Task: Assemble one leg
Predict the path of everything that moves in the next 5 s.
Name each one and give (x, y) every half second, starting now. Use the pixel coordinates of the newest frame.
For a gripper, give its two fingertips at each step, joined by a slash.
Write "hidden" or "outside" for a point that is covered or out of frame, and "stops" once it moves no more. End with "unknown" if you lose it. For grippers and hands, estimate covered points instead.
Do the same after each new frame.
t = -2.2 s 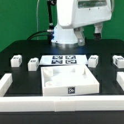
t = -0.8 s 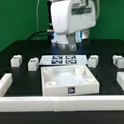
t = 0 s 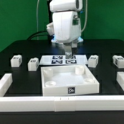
white square tabletop: (69, 80) (69, 80) (69, 80) (69, 80) (69, 80) (69, 80) (69, 79) (75, 80) (89, 82) (92, 83) (92, 84)
gripper: (70, 57)/(73, 54) (80, 61)/(74, 58) (77, 61)/(72, 58) (66, 66)/(62, 62) (67, 74)/(64, 68) (66, 72)/(65, 70) (65, 71)/(65, 71) (72, 72)/(72, 71) (85, 75)/(85, 74) (87, 75)/(86, 74) (89, 78)/(85, 72)

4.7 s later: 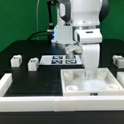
gripper: (88, 76)/(86, 73) (89, 78)/(85, 72) (89, 72)/(86, 67) (94, 61)/(93, 58) (90, 62)/(96, 58) (90, 61)/(107, 58) (104, 58)/(120, 56) (111, 57)/outside (111, 55)/outside (107, 58)/(123, 57) (109, 59)/outside

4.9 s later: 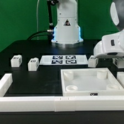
white table leg with tags: (119, 62) (118, 62) (116, 62) (114, 56) (112, 49) (113, 50) (111, 48) (109, 49) (106, 52) (107, 57) (117, 65)
gripper: (109, 59)/outside (108, 60)/(123, 59) (112, 60)/(119, 60) (110, 56)/(118, 56) (106, 45)/(114, 44) (108, 50)/(115, 49) (105, 47)/(114, 46) (104, 48)/(112, 47) (99, 56)/(109, 55) (99, 56)/(108, 55) (112, 68)/(121, 66)

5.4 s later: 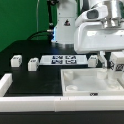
white square tabletop: (92, 84) (92, 84) (92, 84) (92, 84) (92, 84) (92, 84) (92, 84) (92, 84) (92, 84) (92, 84) (95, 85)
white table leg with tags: (116, 67) (116, 72) (115, 75) (115, 76) (114, 76) (114, 76) (114, 76) (114, 76) (114, 76) (114, 76) (116, 76)
gripper: (110, 68)/(120, 67) (110, 72)/(120, 72) (109, 76)/(118, 75) (104, 76)/(122, 75) (102, 77)/(123, 75) (105, 69)/outside (104, 75)/outside (102, 77)/outside (108, 76)/(118, 74) (109, 75)/(120, 77) (115, 75)/outside

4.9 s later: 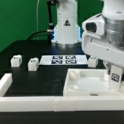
white table leg with tags: (116, 76) (118, 77) (118, 77) (118, 77) (118, 77) (117, 77) (119, 78) (120, 78) stops
gripper: (114, 75)/(123, 79) (118, 74)/outside (110, 73)/outside (105, 77)/outside (106, 78)/outside (111, 77)/(123, 77) (116, 76)/outside (119, 75)/(123, 81) (116, 72)/outside (111, 74)/outside (108, 78)/outside

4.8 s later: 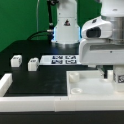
gripper: (108, 78)/outside (114, 78)/outside (116, 77)/outside (119, 76)/outside (119, 75)/outside (116, 74)/outside (112, 79)/outside (115, 80)/outside (116, 79)/outside (116, 78)/outside (119, 78)/outside

